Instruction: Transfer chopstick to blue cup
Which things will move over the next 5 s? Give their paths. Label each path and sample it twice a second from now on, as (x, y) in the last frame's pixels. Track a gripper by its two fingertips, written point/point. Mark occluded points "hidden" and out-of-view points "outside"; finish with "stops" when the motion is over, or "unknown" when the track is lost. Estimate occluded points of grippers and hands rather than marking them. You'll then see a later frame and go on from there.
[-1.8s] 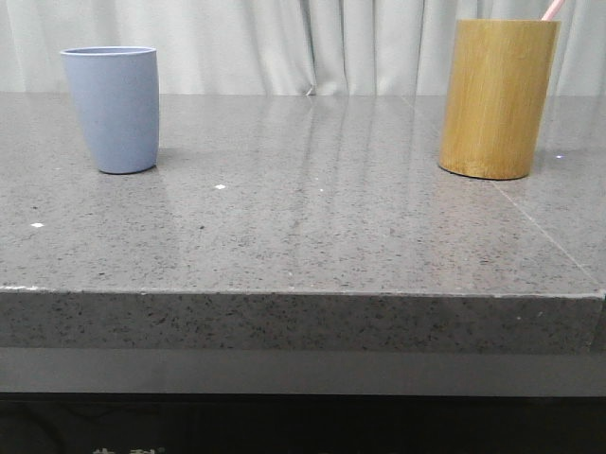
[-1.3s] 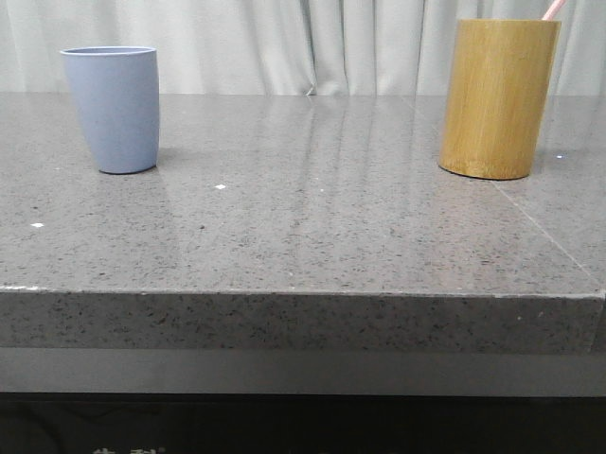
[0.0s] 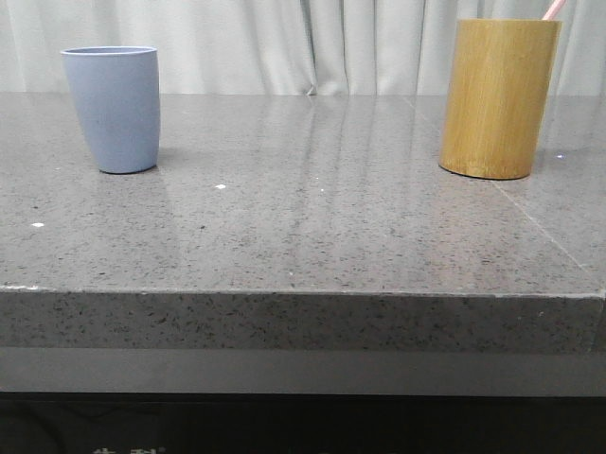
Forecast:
blue cup: (116, 109) (116, 109) (116, 109) (116, 109) (176, 79) (266, 91) (283, 102) (285, 112) stops
black gripper: outside outside outside (76, 84)/(96, 80) (137, 49)/(149, 47) (228, 63)/(241, 60) (246, 69)/(262, 66) (244, 57)/(275, 53) outside outside outside

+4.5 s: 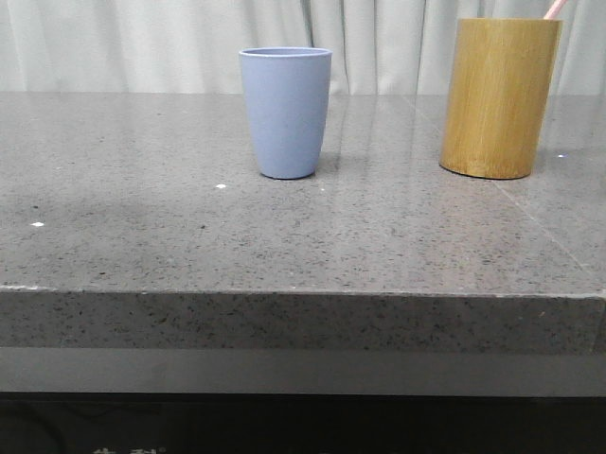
pink chopstick: (522, 62) (522, 62) (522, 62) hidden hidden hidden (302, 35) (318, 57) stops

